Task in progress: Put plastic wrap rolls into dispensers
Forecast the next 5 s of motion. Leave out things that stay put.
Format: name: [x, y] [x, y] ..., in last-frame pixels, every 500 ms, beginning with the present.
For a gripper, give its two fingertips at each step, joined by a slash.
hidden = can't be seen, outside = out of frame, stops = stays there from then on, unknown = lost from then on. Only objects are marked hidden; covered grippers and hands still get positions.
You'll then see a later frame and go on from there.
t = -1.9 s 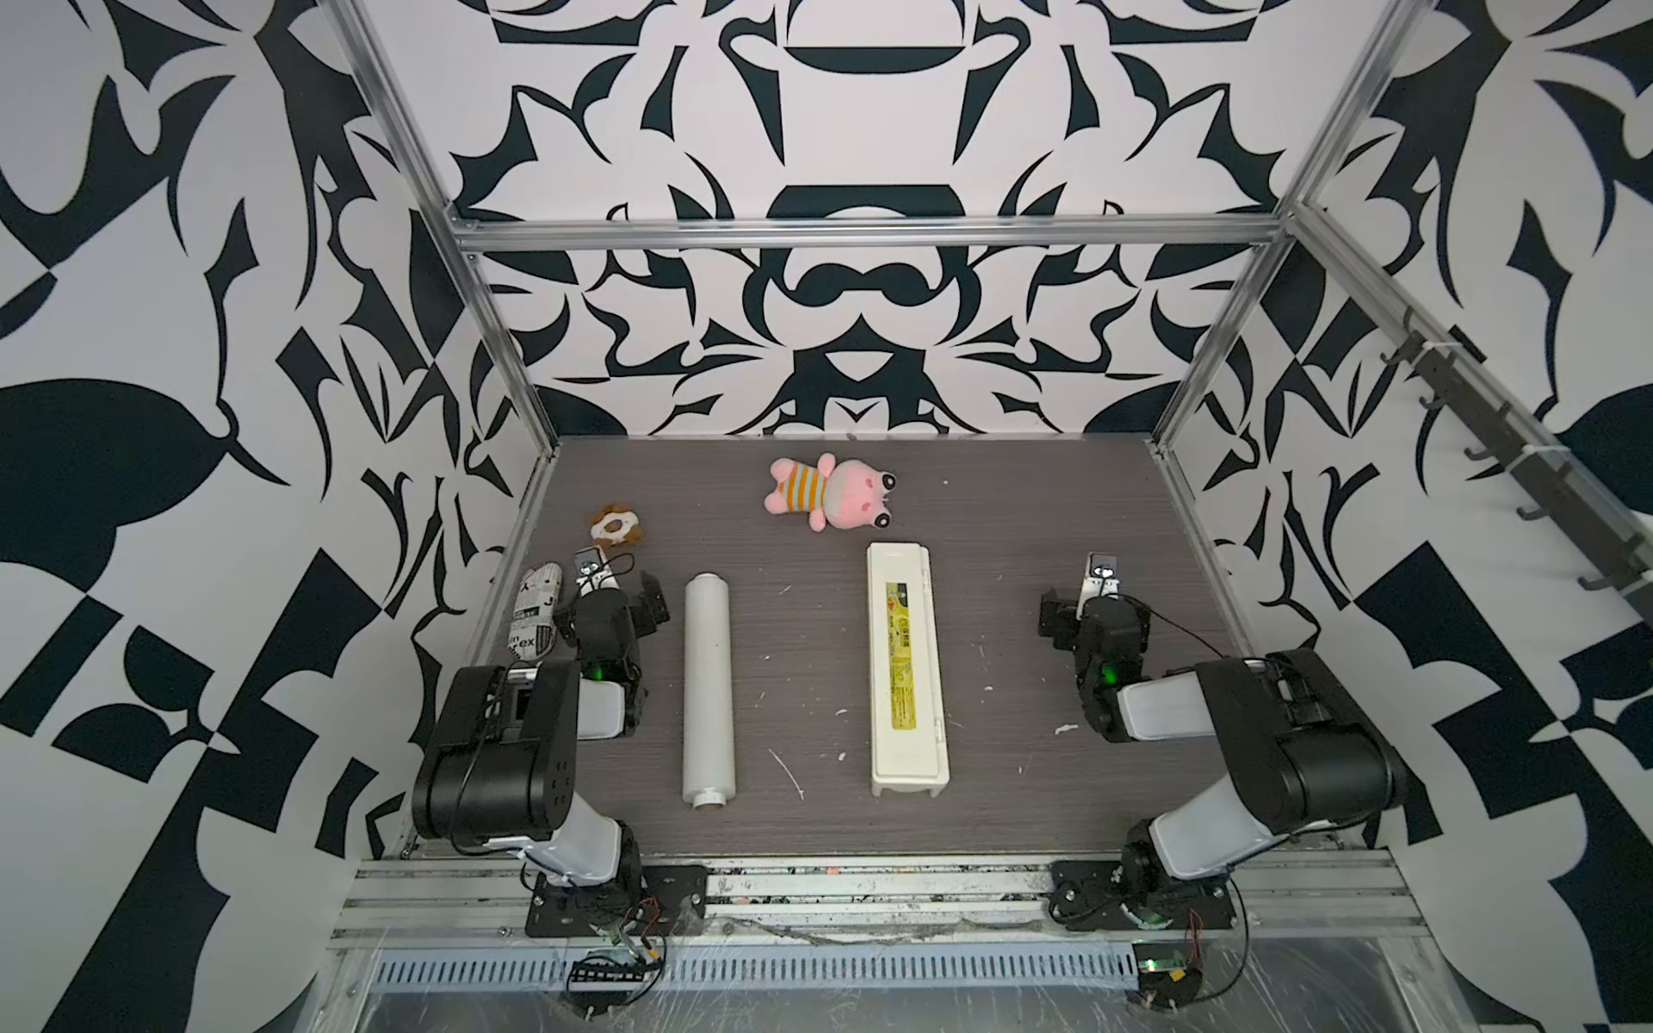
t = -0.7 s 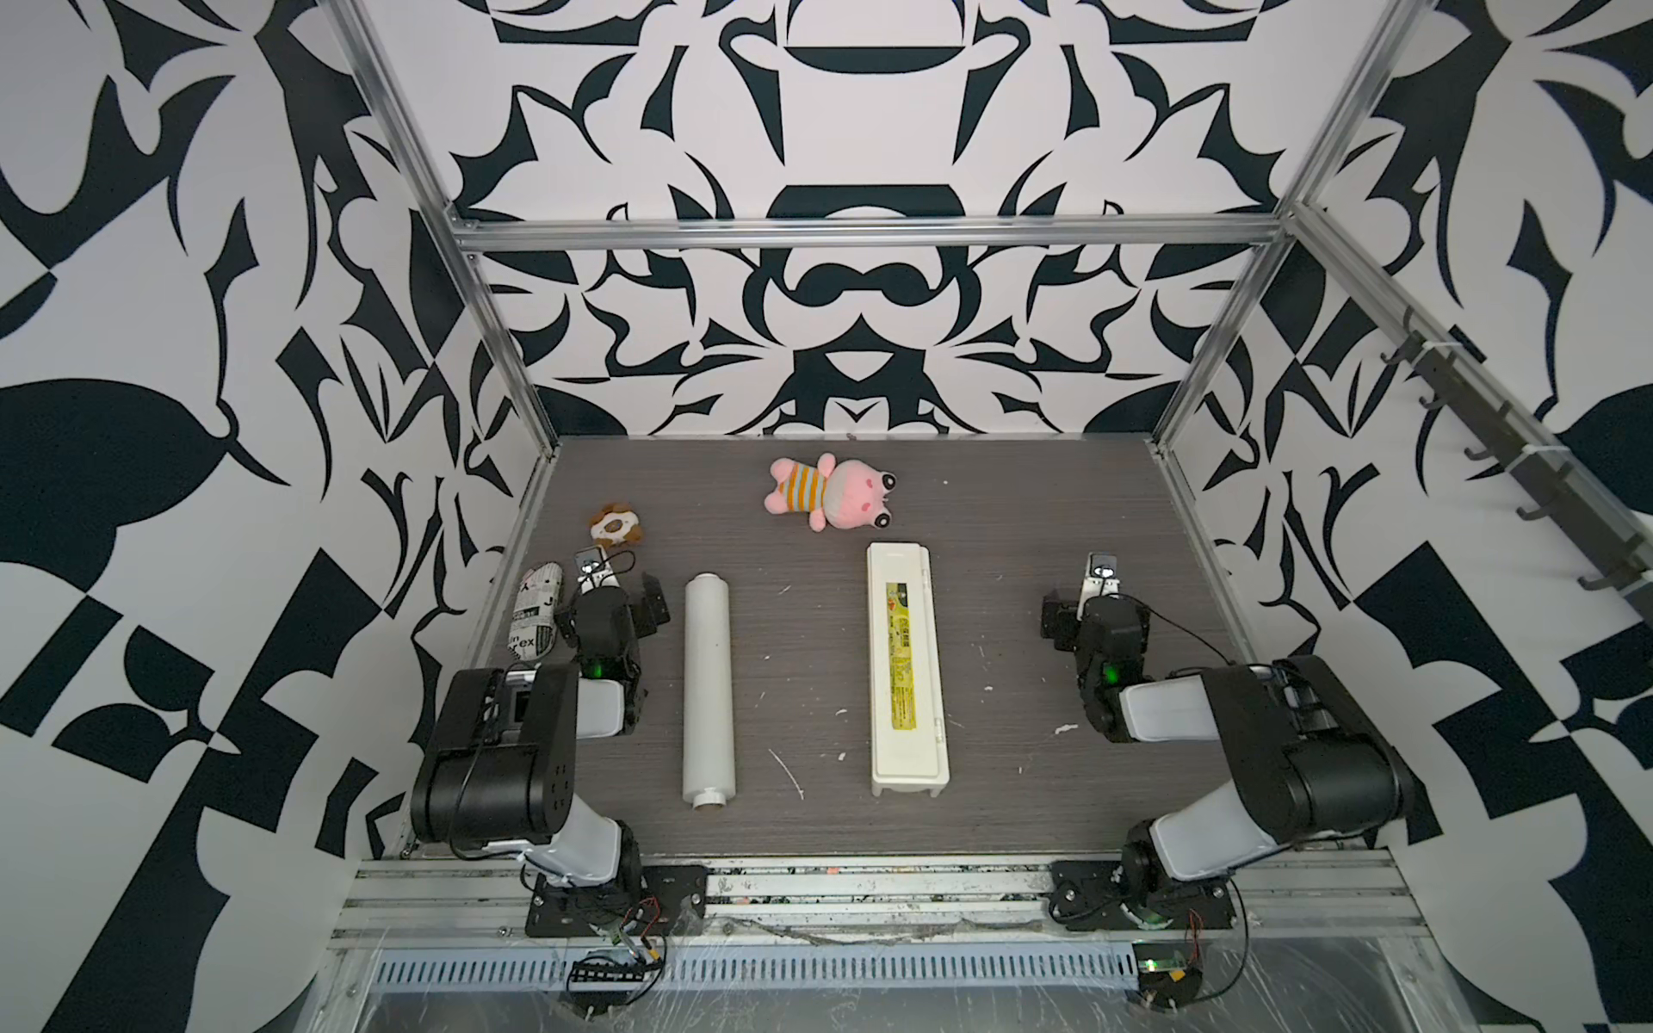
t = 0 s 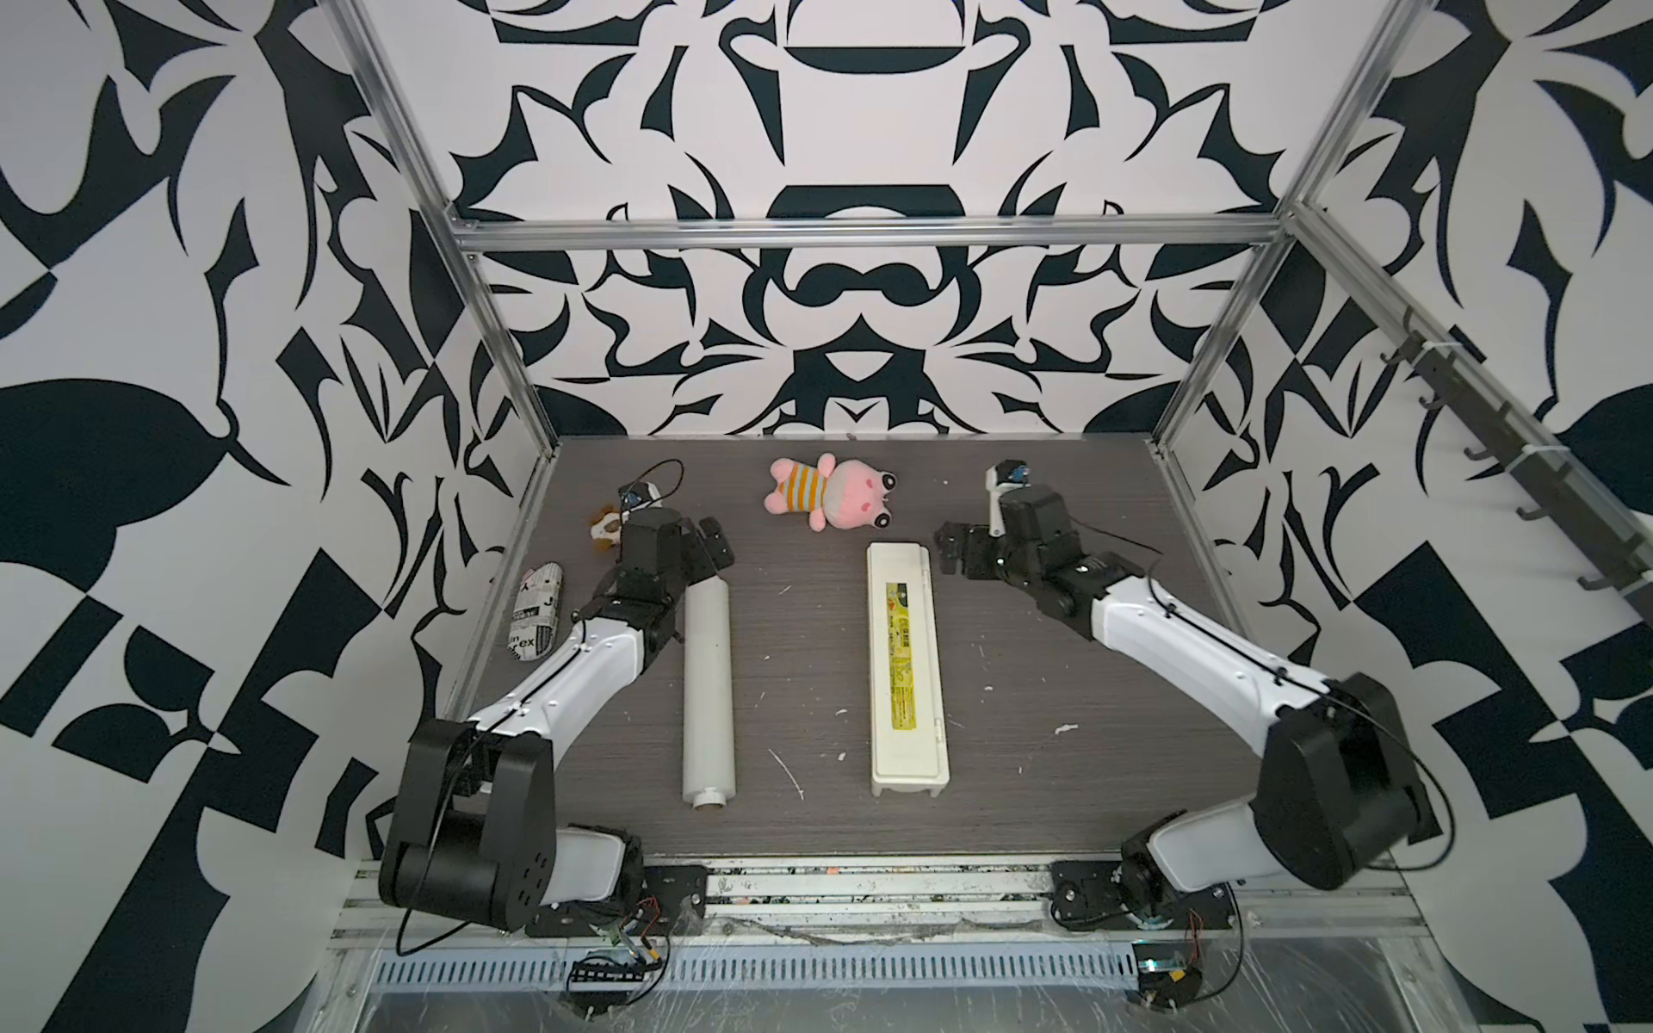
white plastic wrap roll: [708, 687] [708, 687] [711, 687] [715, 687] [720, 686] [731, 684] [743, 684] [752, 683] stops
cream dispenser base: [907, 671] [907, 671] [915, 678] [923, 684] [927, 683] [915, 656] [907, 657] [899, 651] [890, 644] [880, 641] [855, 620]
cream dispenser lid with yellow label: [904, 664] [904, 664] [922, 670] [939, 677] [952, 676] [946, 651] [938, 652] [939, 644] [940, 637] [938, 631] [952, 624]
robot's left gripper: [658, 547]/[716, 522] [697, 580]/[751, 554] [701, 590]/[753, 563] [704, 592]/[756, 566] [769, 562]/[816, 557] [841, 561]/[877, 570] [863, 559]/[890, 566] [880, 544]/[891, 551] [883, 552]/[895, 555] [873, 546]/[882, 547] [831, 529]/[850, 529]
robot's right gripper: [941, 535]/[1004, 538] [871, 585]/[933, 584] [867, 593]/[929, 588] [865, 598]/[920, 591] [889, 601]/[928, 594] [893, 569]/[915, 564] [886, 570]/[903, 568] [886, 553]/[888, 551] [878, 564]/[883, 560] [877, 557]/[875, 555] [908, 542]/[920, 546]

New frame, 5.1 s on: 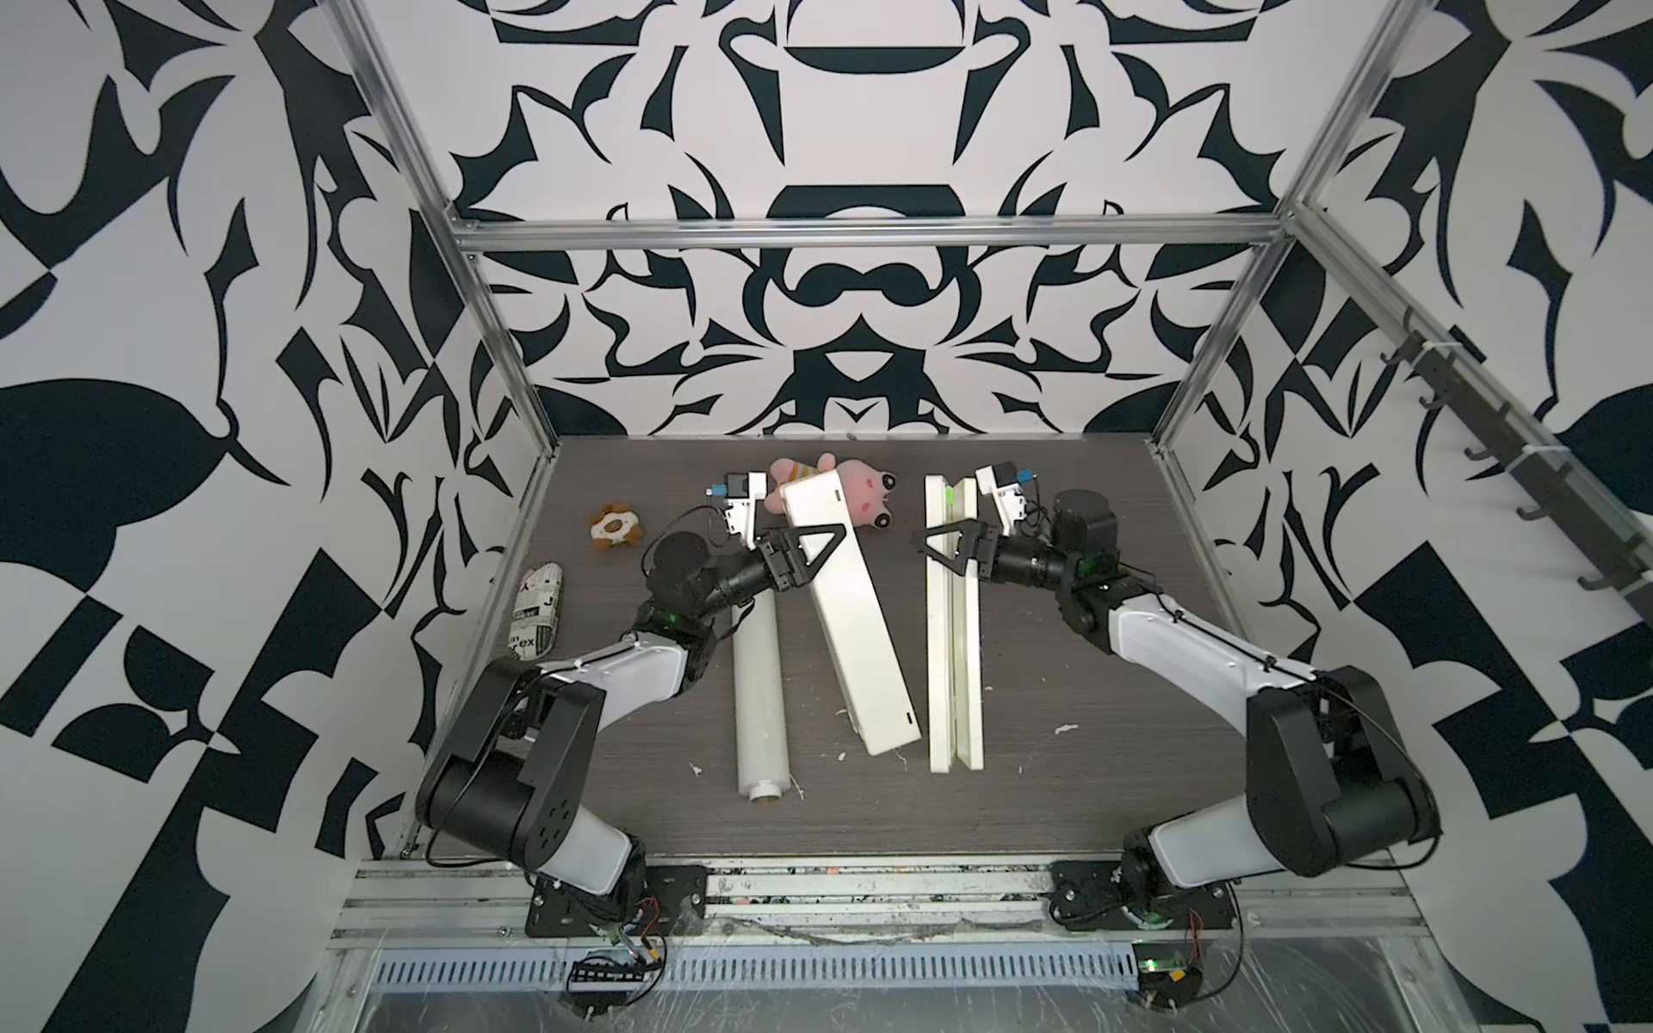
cream dispenser base: [850, 615] [853, 628] [858, 633] [860, 620] [878, 620] [876, 612] [843, 653] [821, 682] [827, 682] [829, 684] [847, 653]
cream dispenser lid with yellow label: [956, 622] [996, 633] [1033, 659] stops
robot's left gripper: [828, 525]/[848, 526] [841, 541]/[855, 539] [849, 543]/[862, 542] [848, 536]/[866, 532] [864, 534]/[881, 530] [860, 529]/[881, 521] [761, 548]/[811, 527] [748, 584]/[801, 562] [809, 609]/[872, 606] [805, 627]/[867, 636] [827, 597]/[882, 591]
robot's right gripper: [916, 537]/[933, 544] [974, 580]/[1025, 585] [982, 588]/[1043, 577] [942, 586]/[978, 572] [885, 617]/[894, 610] [887, 604]/[888, 604] [894, 623]/[896, 623] [856, 638]/[891, 644] [899, 617]/[939, 624] [917, 629]/[955, 637] [898, 641]/[925, 644]

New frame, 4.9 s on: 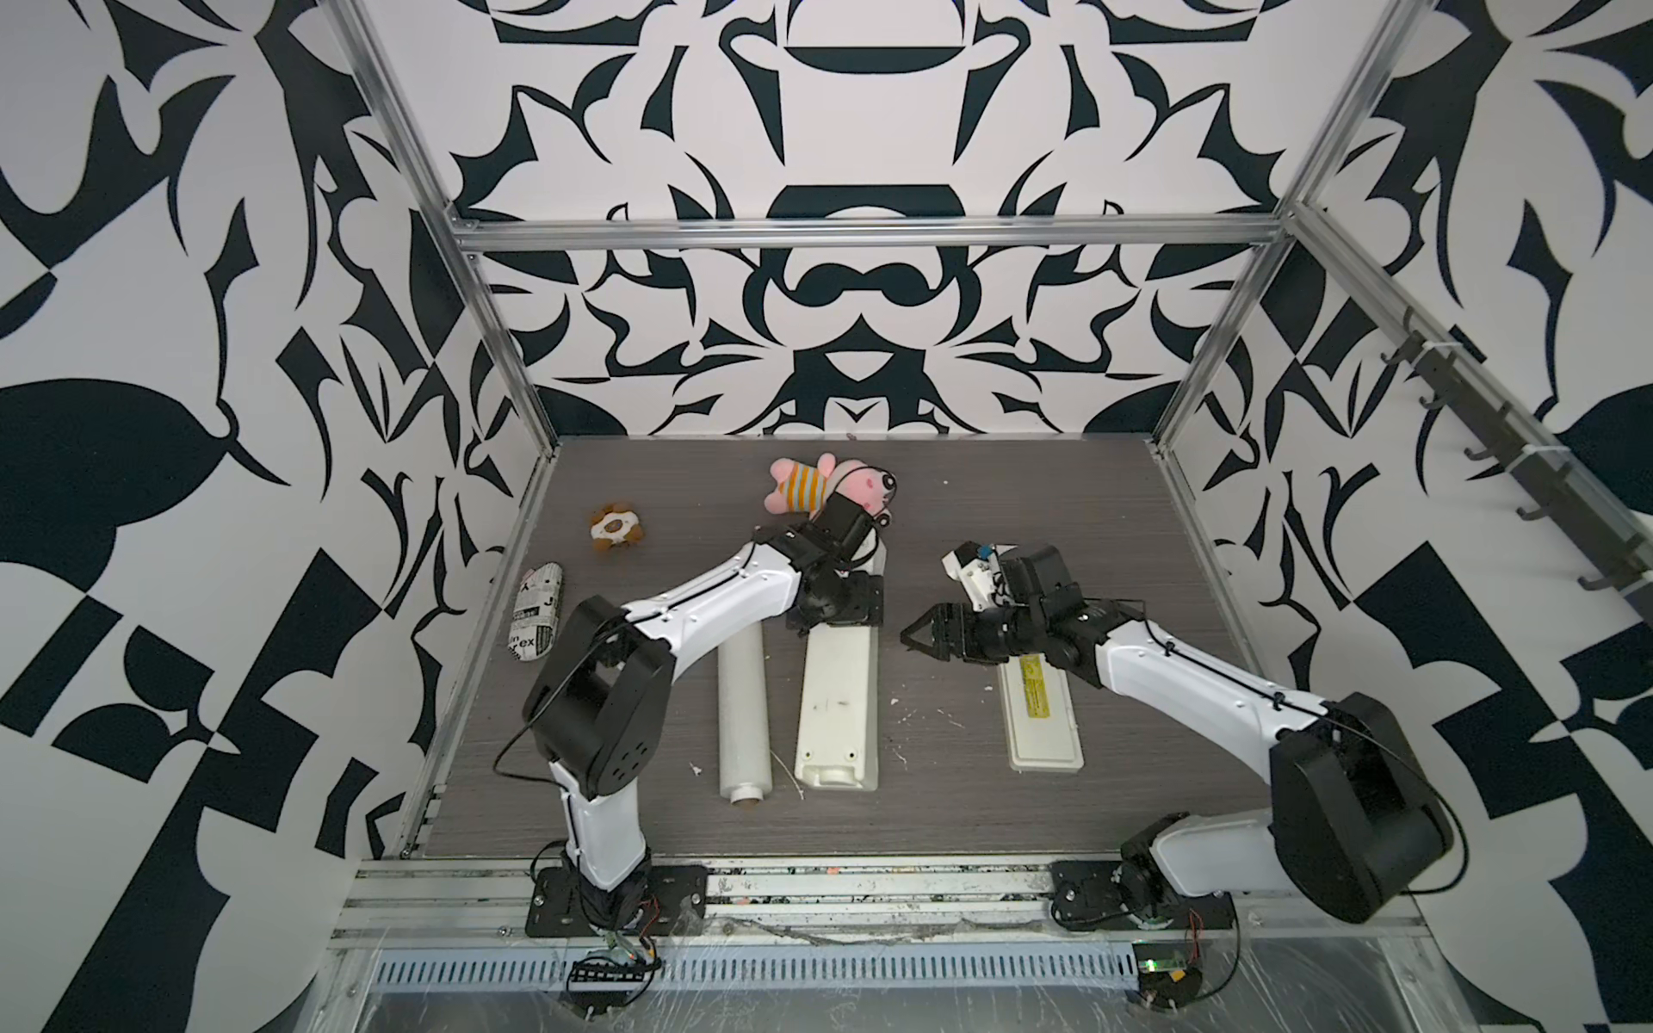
white plastic wrap roll: [741, 684] [743, 684] [744, 684] [744, 684] [744, 684] [745, 684] [753, 681] [769, 673] [817, 644] [866, 615] [913, 603]
cream dispenser base: [842, 661] [865, 621] [888, 581] [901, 576] [923, 600] [935, 656] [935, 656] [934, 656] [929, 656] stops
robot's left gripper: [824, 612]/[879, 611] [847, 567]/[891, 548] [876, 532]/[903, 515] [848, 522]/[874, 499] [759, 545]/[813, 517] [700, 643]/[764, 621] [717, 681]/[778, 663] [741, 669]/[783, 662] [832, 573]/[879, 568] [844, 568]/[890, 561] [900, 588]/[946, 586]
robot's right gripper: [902, 638]/[933, 643] [885, 600]/[889, 604] [871, 573]/[867, 577] [877, 568]/[877, 568] [881, 615]/[883, 615] [867, 655]/[917, 652] [866, 622]/[922, 618] [948, 609]/[1001, 617] [949, 643]/[982, 652] [916, 649]/[946, 661] [964, 621]/[997, 634]

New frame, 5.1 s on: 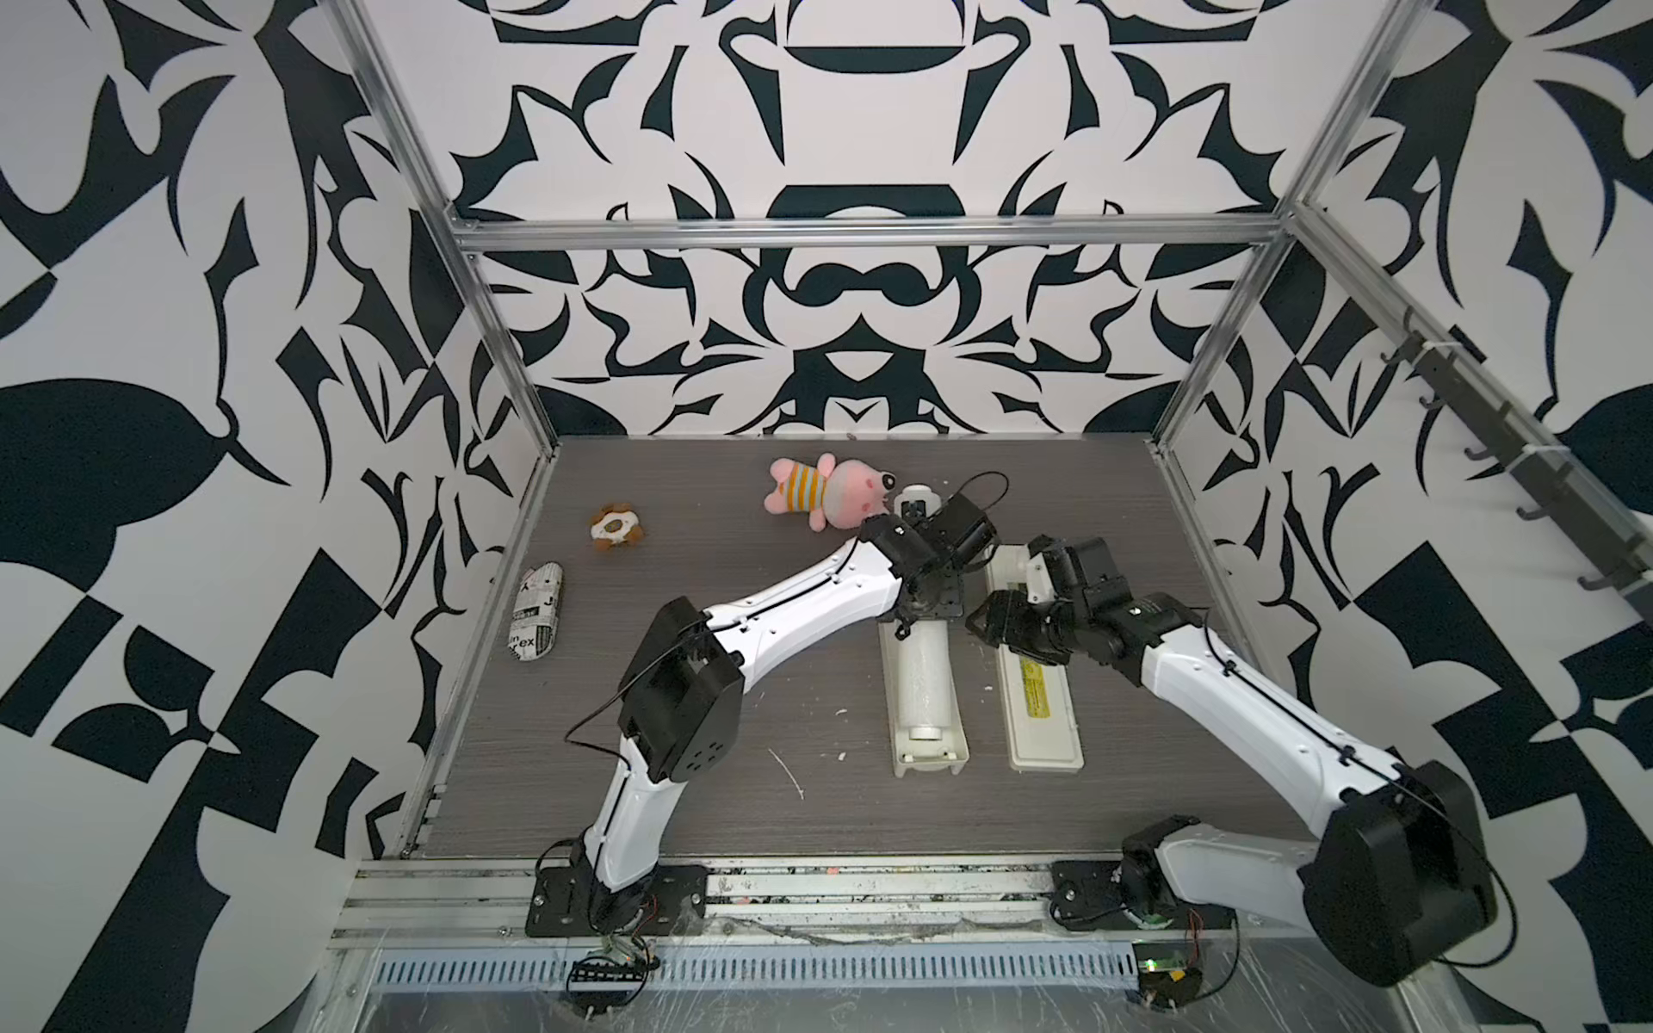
white plastic wrap roll: [922, 615] [920, 622] [920, 646] [920, 653] stops
cream dispenser lid with yellow label: [1033, 659] [1033, 659] [1033, 659] [1033, 659] [1033, 659] [1033, 659] [1033, 659] [1032, 659] [1026, 652] [1012, 632] [974, 648]
robot's left gripper: [905, 597]/[951, 595] [903, 608]/[948, 604] [905, 629]/[949, 627] [897, 646]/[941, 643] [894, 628]/[958, 624] [891, 573]/[963, 562] [778, 600]/[842, 579] [774, 596]/[835, 573] [771, 597]/[833, 574] [775, 603]/[835, 581] [776, 616]/[836, 595]
robot's right gripper: [968, 624]/[1001, 636] [972, 638]/[1006, 650] [972, 639]/[1005, 651] [973, 646]/[1005, 658] [973, 646]/[1007, 658] [988, 640]/[1039, 649] [992, 626]/[1057, 620] [991, 618]/[1053, 616] [992, 617]/[1047, 618] [984, 583]/[1035, 588] [939, 598]/[986, 604]

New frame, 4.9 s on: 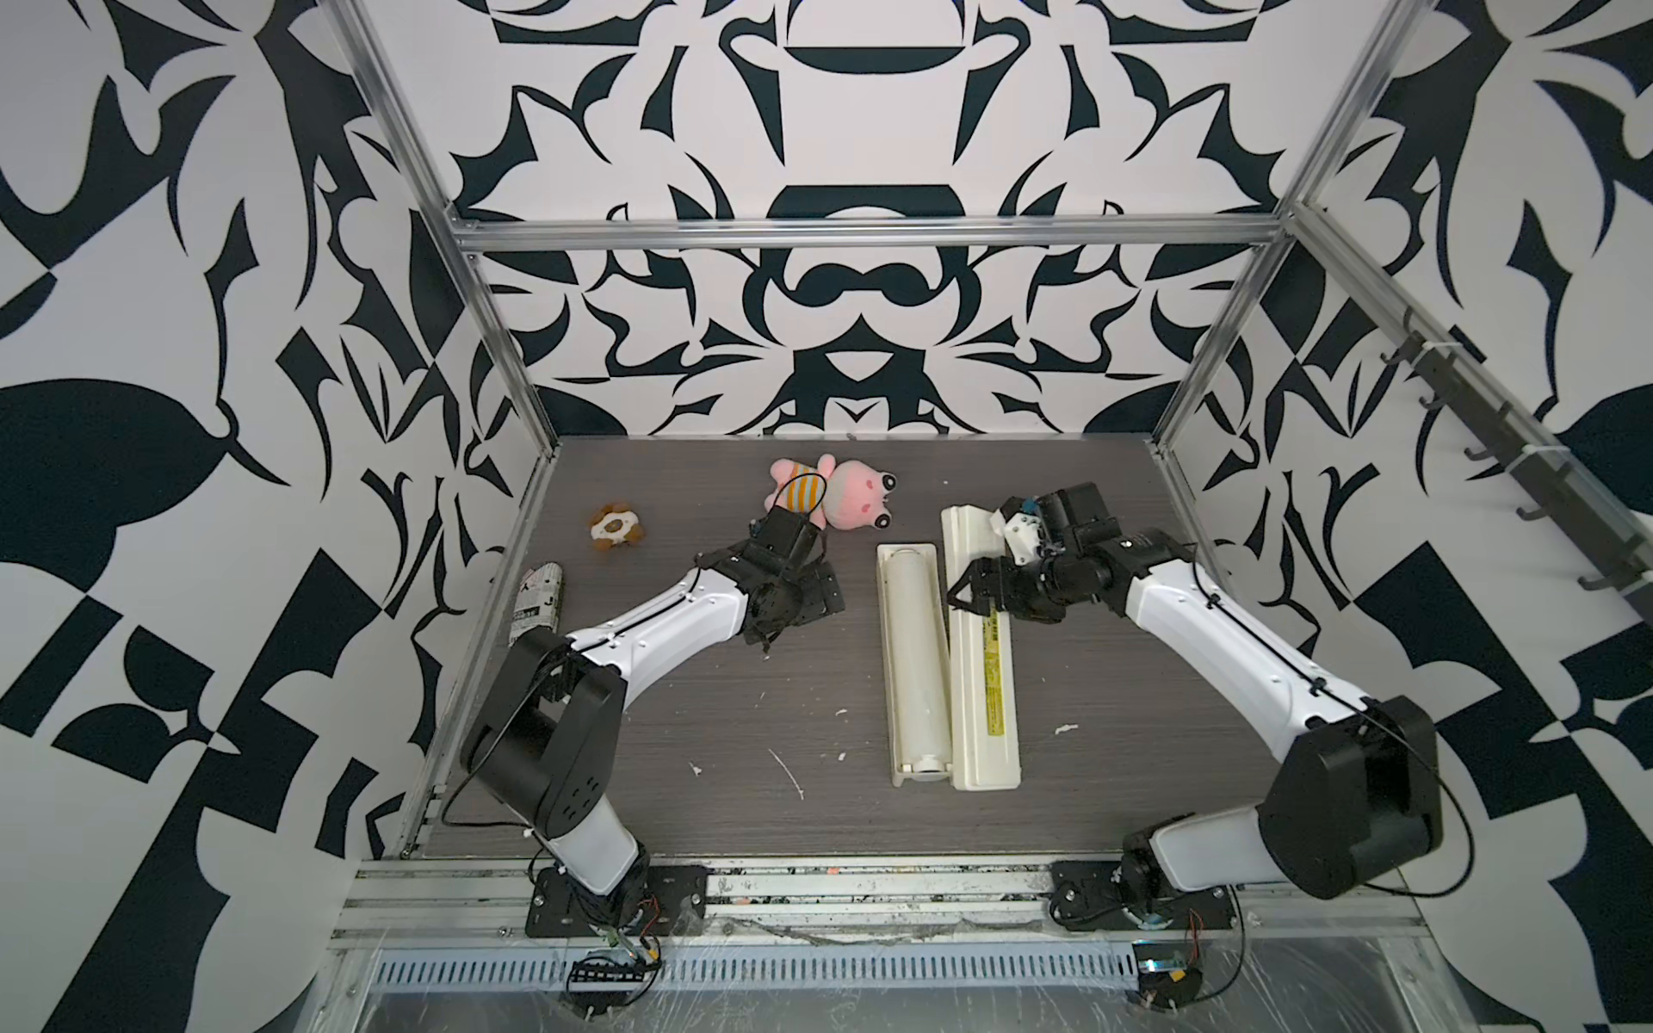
cream dispenser lid with yellow label: [979, 648] [954, 649] [930, 651] stops
robot's left gripper: [776, 615]/[836, 593] [763, 627]/[822, 605] [760, 632]/[818, 608] [762, 633]/[819, 609] [765, 640]/[821, 616] stops
robot's right gripper: [950, 599]/[996, 605] [906, 600]/[958, 606] [887, 607]/[941, 606] [879, 610]/[938, 609] [879, 611]/[945, 611] [876, 625]/[943, 618] [875, 639]/[940, 628] [885, 634]/[946, 629] stops

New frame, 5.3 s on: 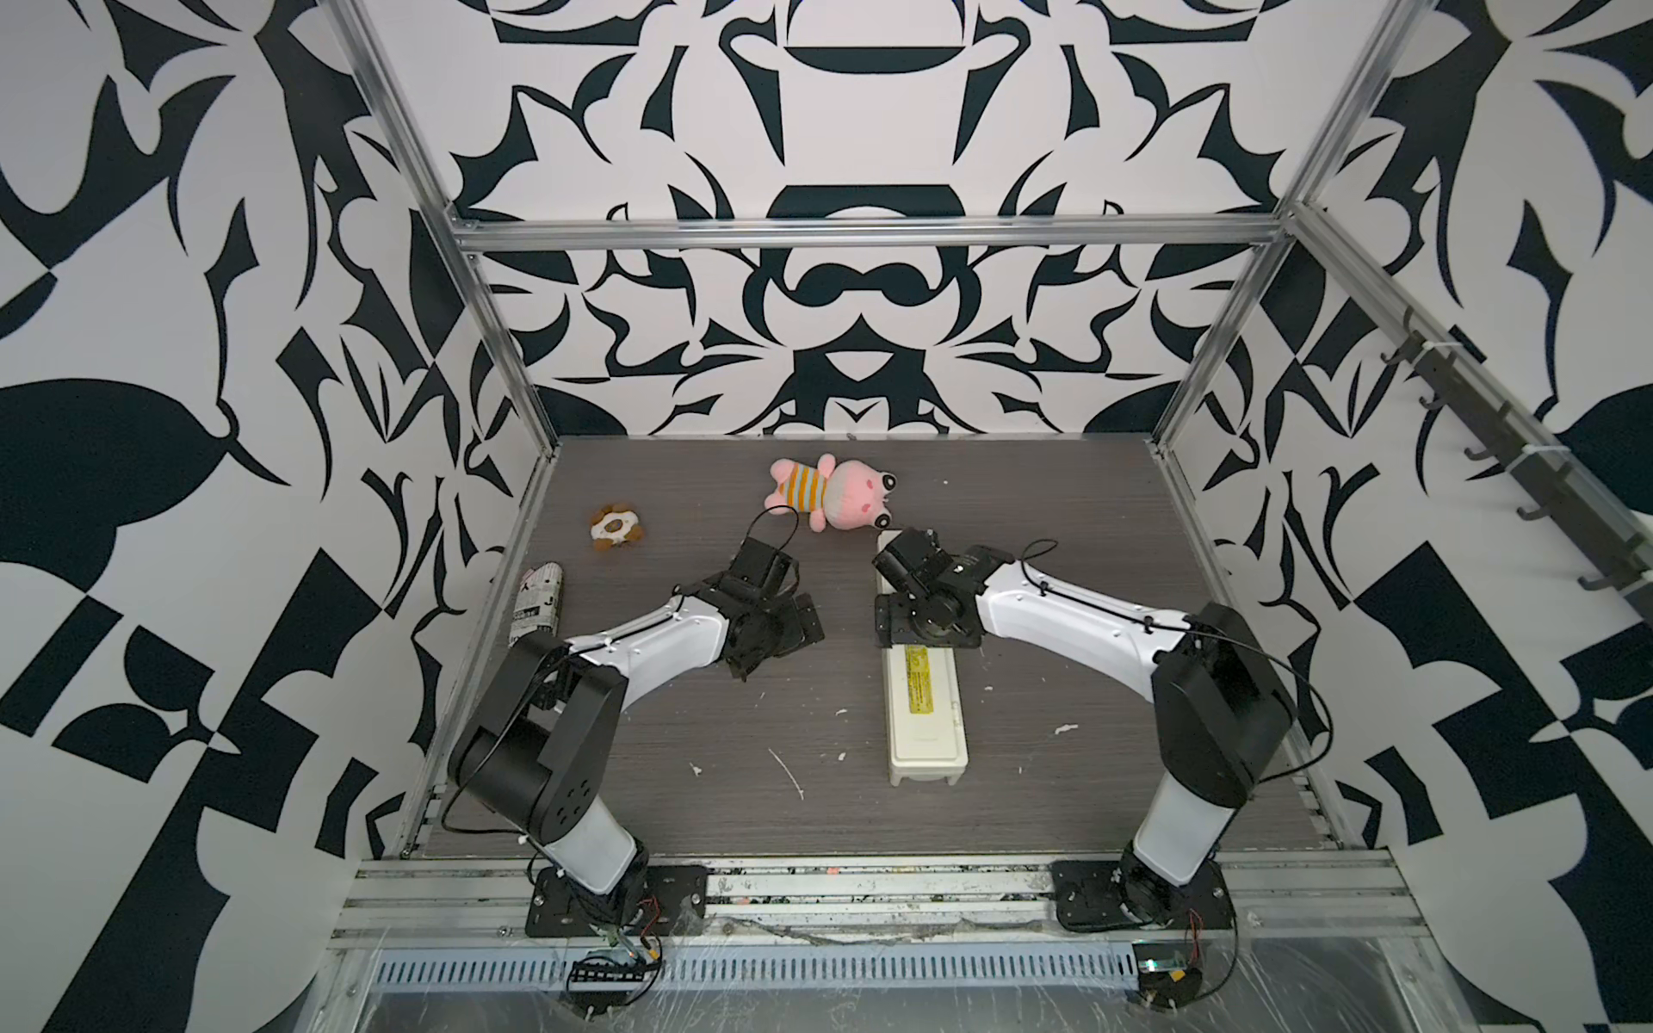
robot's left gripper: [764, 650]/[819, 627] [764, 650]/[819, 627] [764, 649]/[819, 626] [765, 650]/[820, 627] [812, 649]/[857, 629] [877, 725]/[918, 717] [898, 737]/[928, 731] [902, 739]/[930, 734] [900, 736]/[928, 731] [866, 727]/[913, 721] [855, 611]/[898, 598]
robot's right gripper: [888, 628]/[949, 629] [889, 629]/[949, 630] [891, 633]/[951, 636] [889, 629]/[950, 631] [888, 631]/[949, 636] [887, 633]/[947, 637] [890, 638]/[949, 641] [899, 643]/[960, 646] [895, 650]/[961, 648] [895, 624]/[957, 633] [950, 576]/[987, 594]

